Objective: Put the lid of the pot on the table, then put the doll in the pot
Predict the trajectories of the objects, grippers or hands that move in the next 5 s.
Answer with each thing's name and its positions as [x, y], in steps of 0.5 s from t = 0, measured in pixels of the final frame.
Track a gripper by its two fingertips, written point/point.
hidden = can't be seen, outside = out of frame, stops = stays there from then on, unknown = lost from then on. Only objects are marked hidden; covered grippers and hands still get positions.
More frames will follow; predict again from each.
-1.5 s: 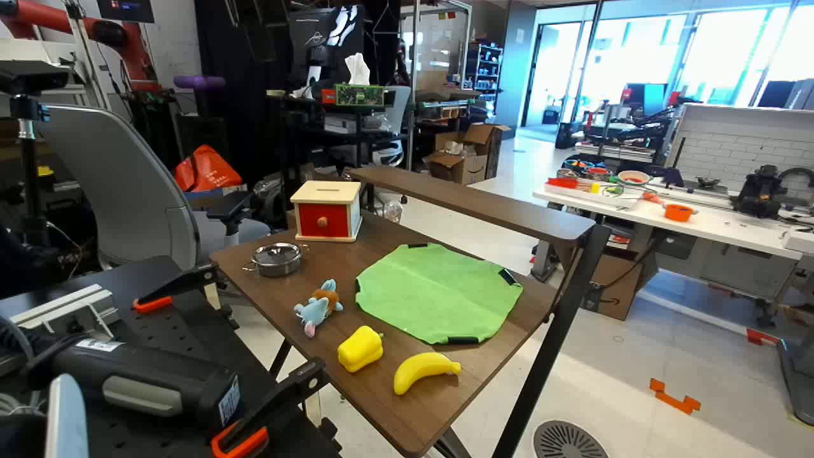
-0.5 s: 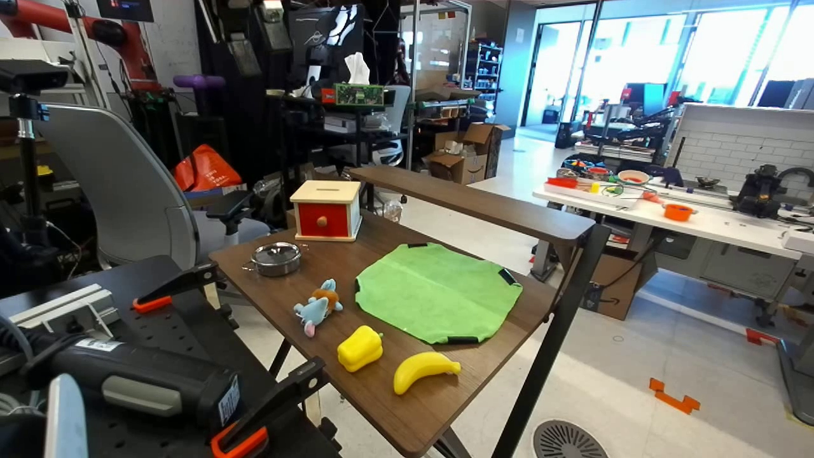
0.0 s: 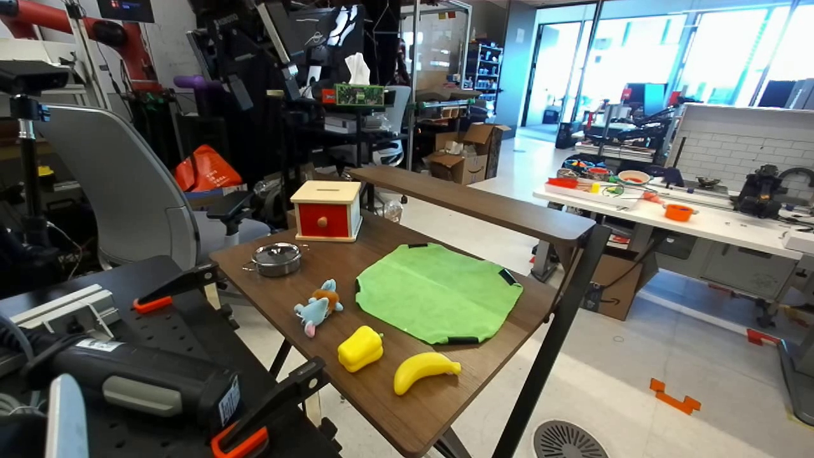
gripper: [293, 99]/[249, 107] [290, 141]/[241, 142] [269, 170]/[219, 165] [287, 204]/[236, 195] [298, 219]/[248, 216] [305, 225]/[257, 227] [297, 231]/[250, 235] [298, 238]/[252, 242] [297, 242]/[253, 246] [293, 247]/[259, 251] [287, 248]/[274, 249]

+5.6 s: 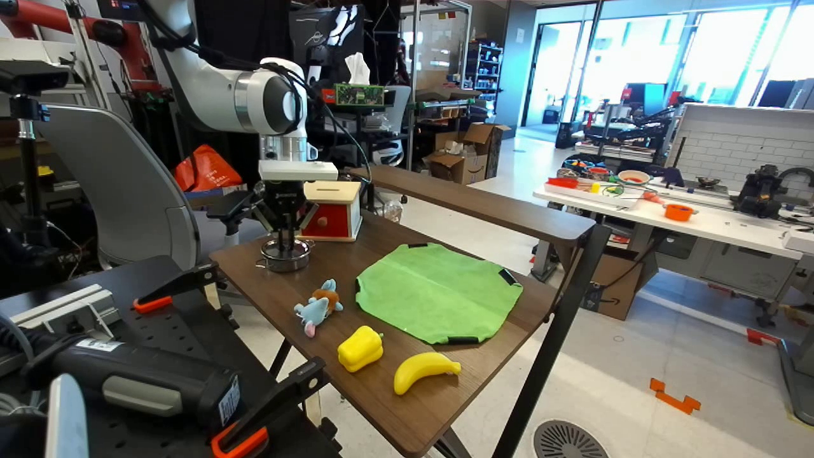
silver pot lid: [285, 248] [295, 235] [329, 232] [347, 245] [345, 259] [342, 264] stops
gripper: [290, 245]/[281, 246] [298, 229]/[289, 230] [337, 228]/[327, 228] [352, 242]/[343, 242] [347, 257]/[338, 257] [347, 260]/[336, 260] [358, 255]/[325, 257] [342, 251]/[300, 252] [329, 251]/[283, 253] [343, 264]/[296, 264] [347, 284]/[299, 280]

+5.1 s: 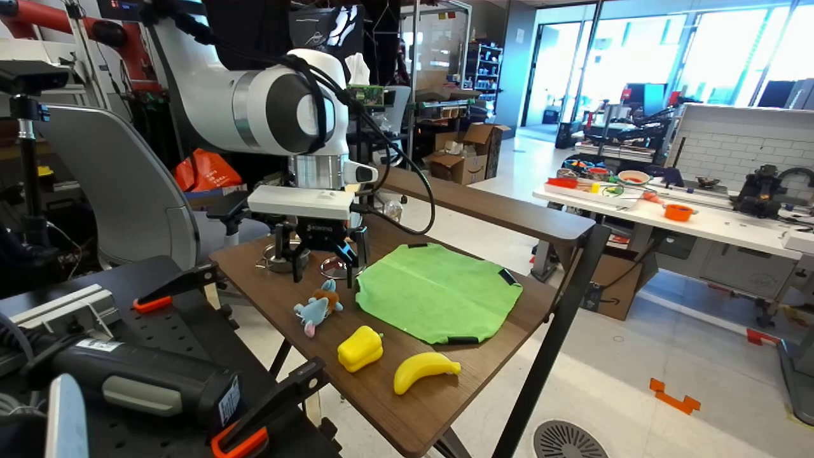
blue and brown plush doll: [318, 307] [318, 307] [318, 307] [318, 307] [317, 304] [312, 279] [307, 253] [298, 224] [290, 221] [289, 228] [286, 230]
gripper: [348, 285]/[300, 280] [357, 286]/[310, 278] [352, 287]/[308, 280] [337, 290]/[320, 287] [330, 289]/[329, 289] [323, 281]/[322, 281] [315, 233]/[314, 233] [306, 204]/[304, 204] [292, 206]/[291, 206] [293, 213]/[291, 213] [285, 214]/[284, 214]

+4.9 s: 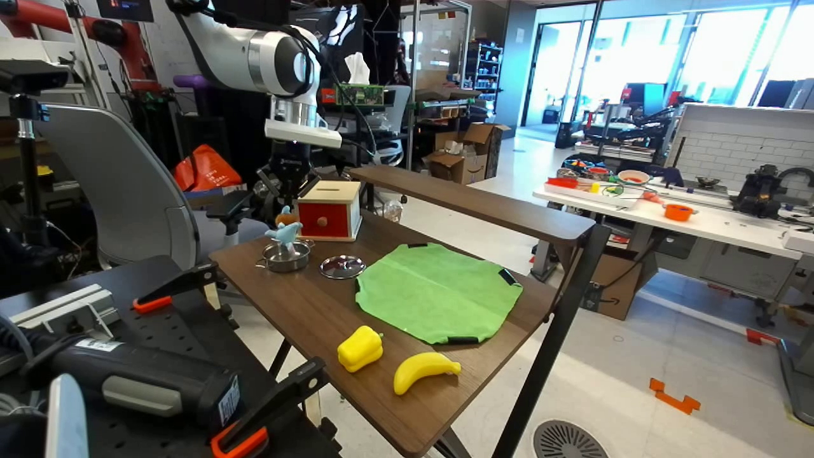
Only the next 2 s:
blue and brown plush doll: [286, 229] [286, 234] [287, 246] stops
gripper: [287, 214]/[285, 214] [287, 219]/[286, 219] [297, 225]/[287, 225] [309, 223]/[278, 222] [304, 194]/[263, 195]

